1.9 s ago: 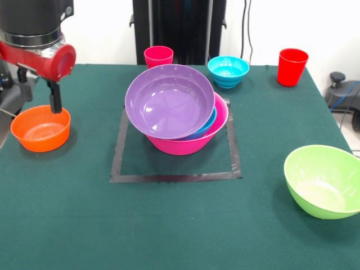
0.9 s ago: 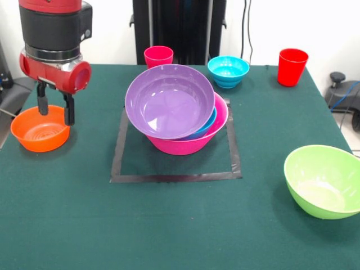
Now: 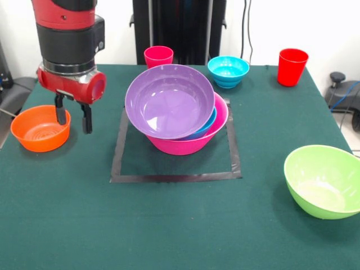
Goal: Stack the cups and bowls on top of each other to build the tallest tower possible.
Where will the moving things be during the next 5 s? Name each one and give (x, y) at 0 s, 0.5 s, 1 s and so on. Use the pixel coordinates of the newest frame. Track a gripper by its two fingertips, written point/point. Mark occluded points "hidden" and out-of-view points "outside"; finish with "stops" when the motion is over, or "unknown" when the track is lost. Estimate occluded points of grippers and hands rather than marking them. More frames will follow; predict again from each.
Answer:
gripper: (85, 130)/(67, 124) (92, 142)/(74, 136) (90, 139)/(73, 133) (86, 119)/(67, 113) (74, 120)/(55, 113) (53, 127)/(36, 120) (66, 126)/(49, 120) (73, 127)/(56, 122) (77, 134)/(61, 129) (80, 137)/(64, 132) (78, 137)/(64, 133)

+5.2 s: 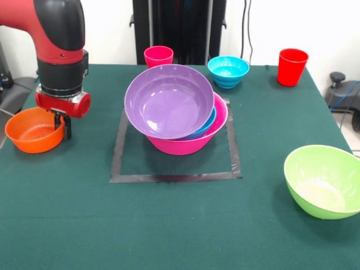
orange bowl: (35, 130) (36, 131) (53, 120) (71, 103) (54, 90) (27, 74) (91, 70) (136, 85) (132, 103) (142, 101) (166, 91)
gripper: (68, 136)/(66, 136) (66, 139)/(66, 139) (83, 131)/(83, 131) (107, 112)/(107, 112) (91, 102)/(91, 102) (69, 91)/(69, 91) (129, 90)/(129, 90) (168, 104)/(168, 104) (158, 128)/(158, 128) (166, 121)/(166, 121) (193, 111)/(193, 111)

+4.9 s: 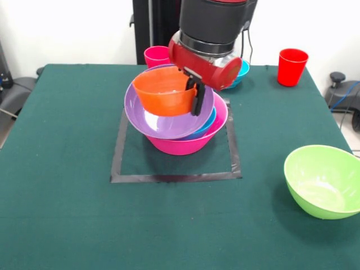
orange bowl: (165, 91) (166, 91) (160, 86) (163, 74) (161, 76) (158, 83) (161, 92) (165, 109) stops
gripper: (188, 112)/(188, 112) (190, 113)/(190, 113) (184, 106)/(184, 106) (186, 92)/(186, 92) (182, 95)/(182, 95) (178, 101)/(178, 101) (184, 102)/(176, 96) (198, 103)/(183, 92) (203, 90)/(188, 78) (225, 54)/(208, 40) (250, 51)/(233, 38)

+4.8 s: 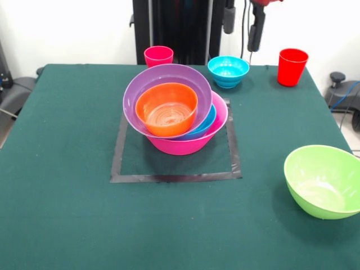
gripper: (246, 47)/(228, 33) (249, 79)/(232, 66) (240, 101)/(225, 87) (268, 66)/(252, 54) (278, 21)/(262, 12) (251, 12)/(240, 5) (241, 22)/(232, 16) (226, 32)/(217, 26) (229, 39)/(219, 33) (242, 49)/(231, 42) (235, 63)/(224, 56)

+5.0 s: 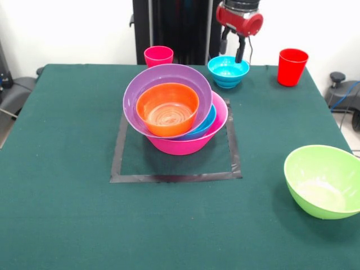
gripper: (236, 61)/(225, 54) (234, 67)/(223, 60) (236, 67)/(224, 60) (237, 67)/(226, 60) (243, 68)/(231, 61) (249, 73)/(236, 66) (246, 81)/(233, 74) (242, 83)/(229, 75) (248, 82)/(235, 74) (242, 85)/(230, 76) (236, 88)/(224, 79)

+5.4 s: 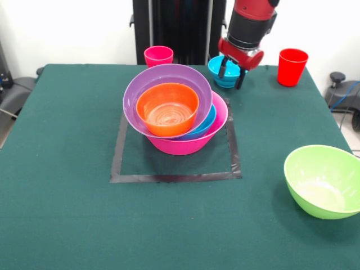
gripper: (235, 87)/(223, 78) (242, 85)/(229, 76) (247, 83)/(234, 75) (244, 86)/(231, 78) (239, 87)/(227, 79) (240, 78)/(228, 70) (243, 66)/(230, 58) (244, 74)/(231, 65) (240, 83)/(228, 74) (246, 78)/(234, 69) (250, 73)/(238, 63)

